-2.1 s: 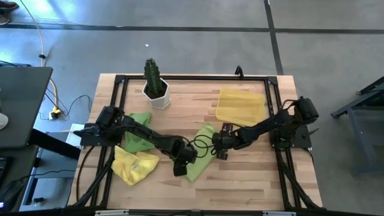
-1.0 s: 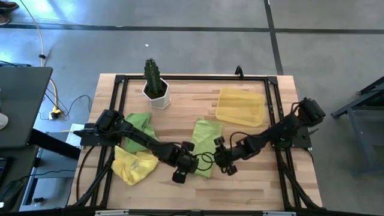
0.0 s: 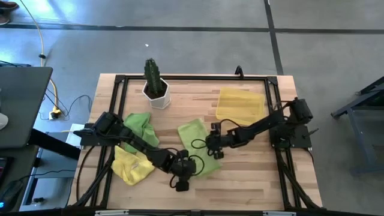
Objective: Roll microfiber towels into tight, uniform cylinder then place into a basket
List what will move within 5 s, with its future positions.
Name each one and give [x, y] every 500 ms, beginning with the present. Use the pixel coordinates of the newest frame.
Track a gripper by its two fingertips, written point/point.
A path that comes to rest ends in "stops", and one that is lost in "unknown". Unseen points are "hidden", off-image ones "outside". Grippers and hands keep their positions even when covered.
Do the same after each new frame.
light green microfiber towel: [199, 148] [200, 147] [200, 146] [200, 146] [200, 146] [197, 144] [193, 139] [193, 136] [192, 134] stops
robot's left gripper: [192, 171]/[192, 175] [196, 171]/[196, 175] [196, 171]/[196, 175] [196, 170]/[195, 174] [196, 171]/[195, 175] [196, 170]/[196, 174] [203, 168]/[202, 172] [206, 151]/[205, 154] [196, 153]/[195, 156] [192, 144]/[192, 147] [201, 148]/[201, 152]
robot's right gripper: [207, 143]/[207, 138] [224, 157]/[221, 151] [226, 164]/[221, 160] [224, 166]/[219, 162] [220, 164]/[220, 164] [216, 158]/[216, 158] [207, 147]/[207, 147] [203, 142]/[203, 142] [202, 134]/[202, 134] [203, 128]/[203, 128] [203, 127]/[203, 127]

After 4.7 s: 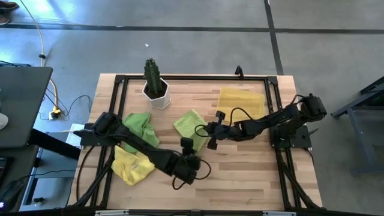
robot's left gripper: [198, 151]/[198, 155] [198, 147]/[198, 150] [185, 144]/[185, 148] [191, 147]/[191, 151] [193, 139]/[194, 142] [203, 142]/[203, 145] [197, 140]/[199, 144] [197, 142]/[199, 147] [201, 133]/[202, 140] [201, 139]/[202, 144] [200, 140]/[201, 145]
robot's right gripper: [203, 127]/[203, 127] [203, 127]/[203, 127] [203, 127]/[203, 127] [207, 131]/[207, 131] [208, 137]/[208, 137] [211, 137]/[211, 137] [210, 137]/[210, 137] [207, 137]/[207, 137] [206, 138]/[206, 138] [206, 137]/[206, 137] [206, 135]/[206, 135]

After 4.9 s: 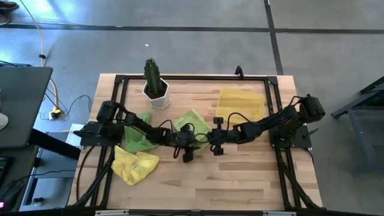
light green microfiber towel: [193, 131] [193, 131] [193, 131] [195, 136] [196, 142] [196, 145] [195, 144] [194, 142] stops
robot's left gripper: [200, 142]/[201, 147] [200, 136]/[201, 141] [200, 144]/[201, 148] [203, 151]/[204, 153] [199, 166]/[199, 169] [198, 167]/[198, 173] [200, 168]/[199, 174] [205, 169]/[203, 175] [206, 162]/[205, 168] [207, 162]/[207, 168] [207, 159]/[206, 164]
robot's right gripper: [206, 135]/[206, 135] [209, 130]/[209, 130] [212, 130]/[212, 130] [215, 137]/[215, 137] [220, 148]/[220, 148] [219, 151]/[219, 151] [218, 148]/[218, 148] [215, 144]/[215, 144] stops

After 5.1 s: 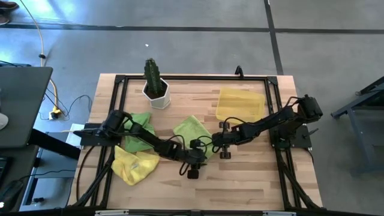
robot's left gripper: [207, 159]/[207, 164] [205, 156]/[205, 161] [208, 155]/[208, 159] [201, 161]/[201, 165] [198, 160]/[198, 165] [197, 161]/[197, 166] [197, 162]/[197, 166] [198, 160]/[198, 165] [195, 162]/[195, 167] [195, 160]/[195, 166] [193, 153]/[194, 162]
robot's right gripper: [216, 142]/[216, 142] [216, 142]/[216, 142] [216, 142]/[216, 142] [216, 143]/[216, 142] [219, 151]/[217, 146] [216, 155]/[214, 150] [215, 152]/[212, 146] [215, 150]/[214, 148] [214, 150]/[214, 150] stops

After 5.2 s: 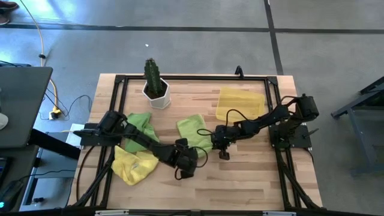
light green microfiber towel: [194, 139] [194, 140] [191, 139] [190, 138] [190, 137] [188, 138] [186, 141] [192, 142] [194, 144] [191, 145] [187, 146]
robot's left gripper: [191, 153]/[193, 161] [191, 160]/[192, 160] [184, 158]/[184, 158] [182, 156]/[182, 157] [180, 156]/[180, 156] [180, 160]/[180, 160] [185, 162]/[185, 162] [201, 152]/[201, 152] [191, 166]/[191, 166] [187, 166]/[187, 167] [185, 168]/[185, 168]
robot's right gripper: [212, 149]/[212, 148] [212, 150]/[212, 150] [207, 149]/[207, 149] [207, 150]/[207, 150] [205, 153]/[205, 153] [203, 150]/[203, 150] [205, 150]/[205, 150] [213, 147]/[213, 147] [211, 154]/[211, 154] [209, 156]/[209, 156] [207, 154]/[207, 154]

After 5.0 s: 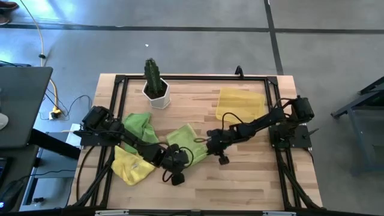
robot's left gripper: [185, 168]/[185, 168] [180, 165]/[180, 166] [179, 164]/[179, 164] [179, 164]/[179, 164] [181, 165]/[181, 167] [177, 169]/[177, 171] [183, 169]/[182, 172] [182, 159]/[182, 161] stops
robot's right gripper: [207, 154]/[207, 154] [208, 161]/[203, 156] [206, 163]/[201, 160] [202, 160]/[199, 157] [202, 158]/[202, 158] [203, 161]/[203, 161] [198, 153]/[198, 153] [198, 153]/[198, 153] [198, 153]/[198, 152] [199, 151]/[198, 149] [208, 164]/[203, 159]

